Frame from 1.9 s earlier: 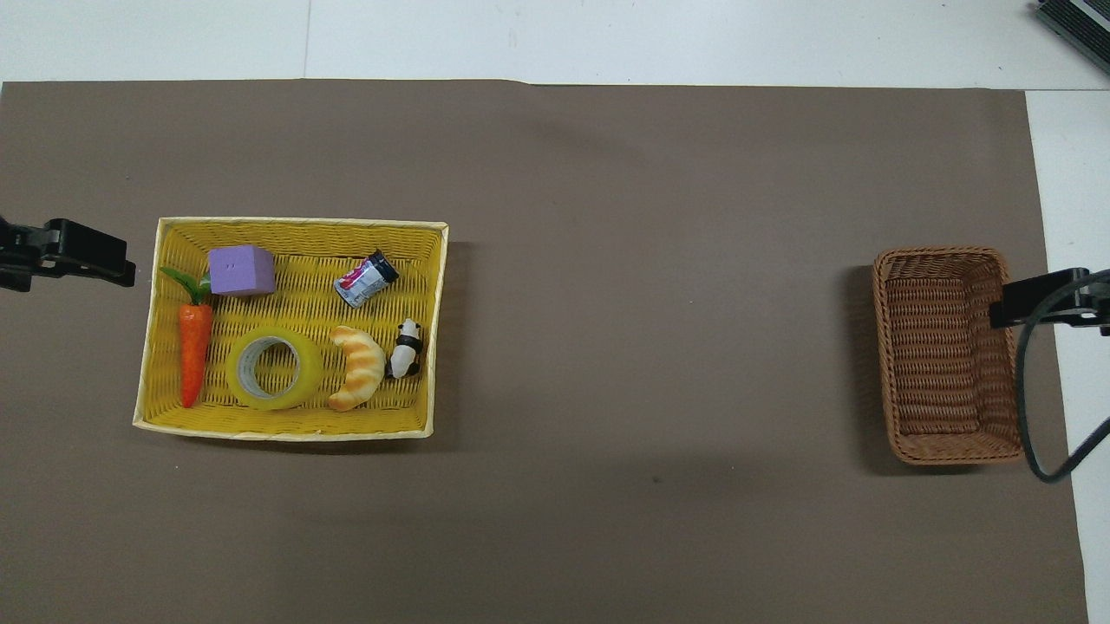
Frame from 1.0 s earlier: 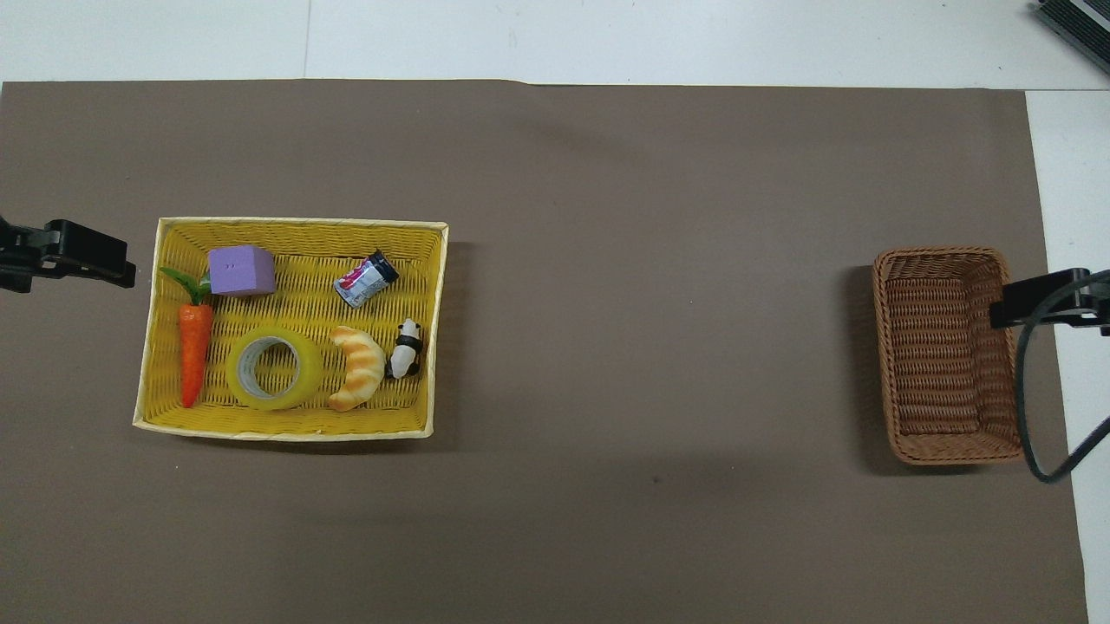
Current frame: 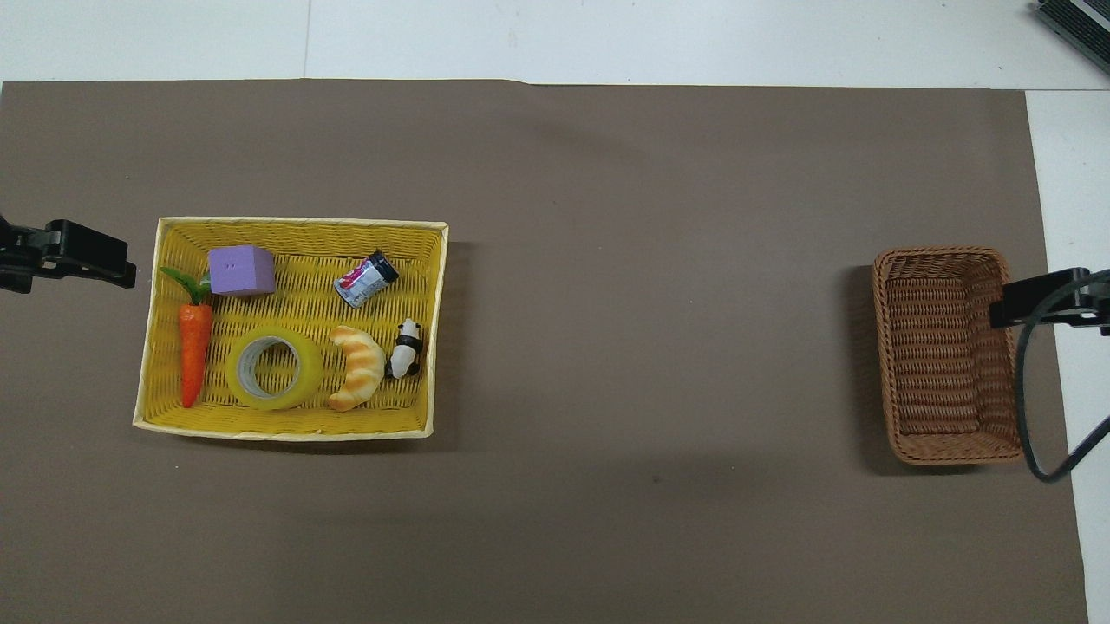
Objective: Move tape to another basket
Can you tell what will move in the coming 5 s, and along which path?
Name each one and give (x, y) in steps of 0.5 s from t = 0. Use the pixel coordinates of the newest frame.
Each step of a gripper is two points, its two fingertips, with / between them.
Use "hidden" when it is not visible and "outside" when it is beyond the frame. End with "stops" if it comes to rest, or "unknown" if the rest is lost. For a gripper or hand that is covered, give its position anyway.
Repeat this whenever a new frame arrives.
yellow tape roll: (274, 367) (274, 367) (274, 367) (274, 367) (274, 367) (274, 367) (274, 367) (268, 356) (231, 315) (198, 288) (248, 286)
robot's left gripper: (121, 274)/(22, 279) (122, 274)/(22, 280) (124, 277)/(25, 283) (141, 282)/(46, 287) (198, 297)/(117, 303) (244, 348)/(177, 356) (265, 372)/(225, 379) (249, 361)/(235, 363) (214, 325)/(198, 328) (174, 302)/(157, 308) (249, 304)/(231, 310)

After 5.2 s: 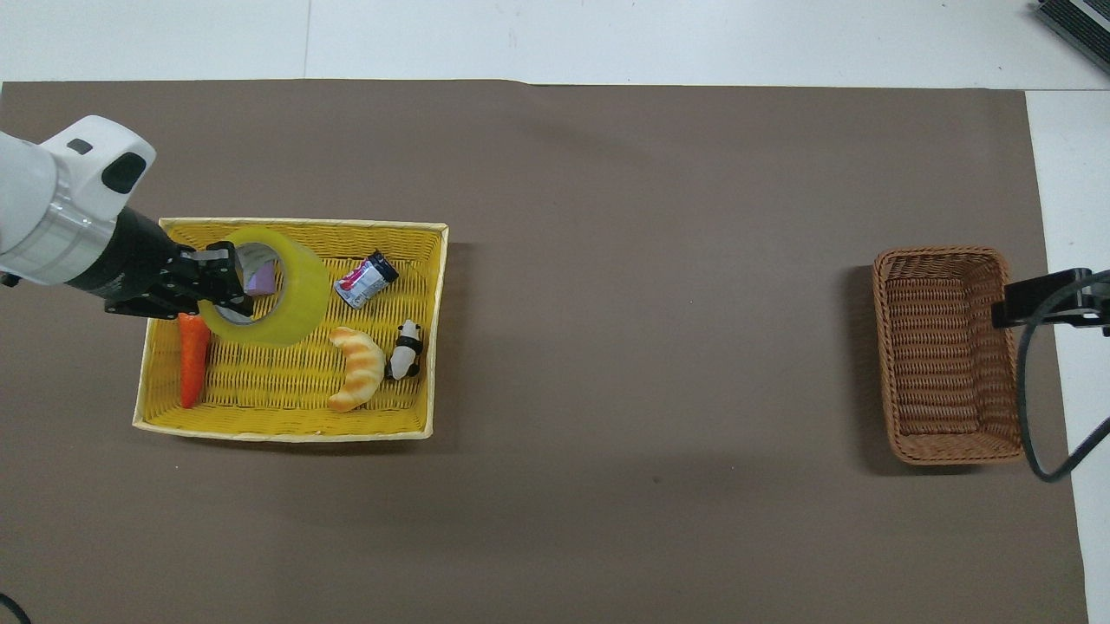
yellow tape roll: (264, 286) (392, 298) (532, 326) (611, 358) (638, 363) (645, 360) (669, 356) (740, 333) (900, 308) (936, 324) (941, 337)
robot's left gripper: (296, 305)/(278, 311) (421, 317)/(405, 323) (523, 340)/(507, 345) (592, 368)/(575, 371) (614, 364)/(597, 367) (624, 352)/(595, 359) (648, 316)/(580, 341) (545, 293)/(483, 323) (401, 268)/(335, 292) (226, 268)/(149, 274) (97, 291)/outside
robot's right gripper: outside/(1019, 325) (1020, 321)/(917, 332) (821, 310)/(740, 312) (712, 347)/(637, 345) (705, 365)/(636, 367) (677, 370)/(661, 371) (673, 369)/(673, 369) (779, 332)/(779, 332) (921, 315)/(921, 315) (949, 332)/(949, 332) (948, 343)/(948, 343)

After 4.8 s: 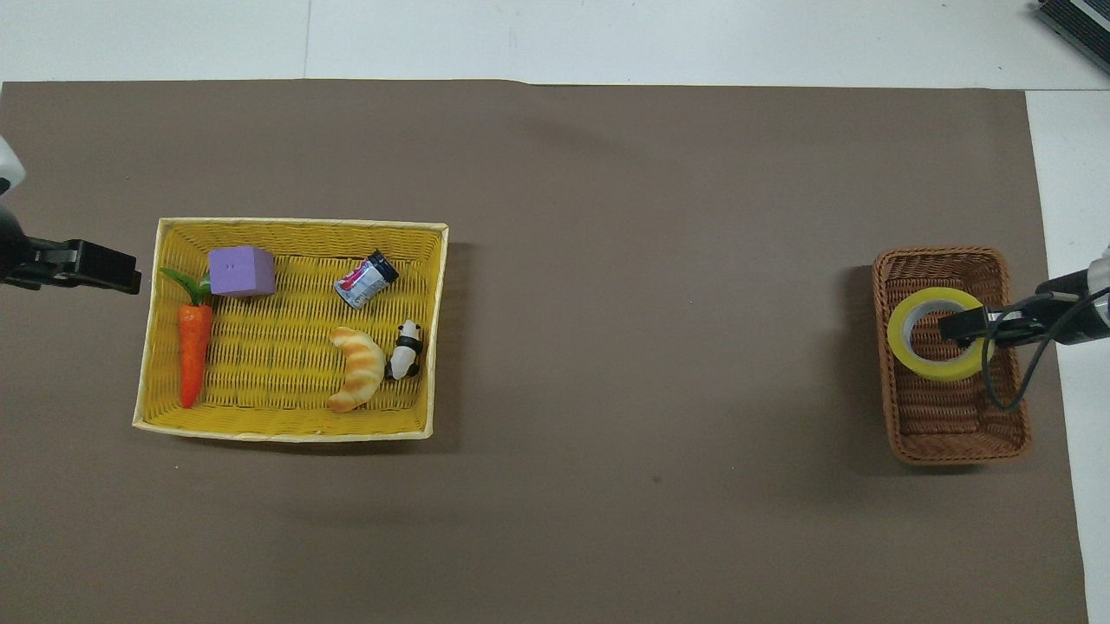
robot's left gripper: (133, 279)/(39, 276) (73, 292)/outside (62, 293)/outside stops
robot's right gripper: (949, 340)/(949, 340) (949, 346)/(944, 346) (971, 346)/(933, 344) (981, 341)/(937, 338) (1007, 295)/(949, 299) (1014, 271)/(938, 274) (982, 315)/(893, 303) (899, 363)/(805, 344) outside/(1006, 311) stops

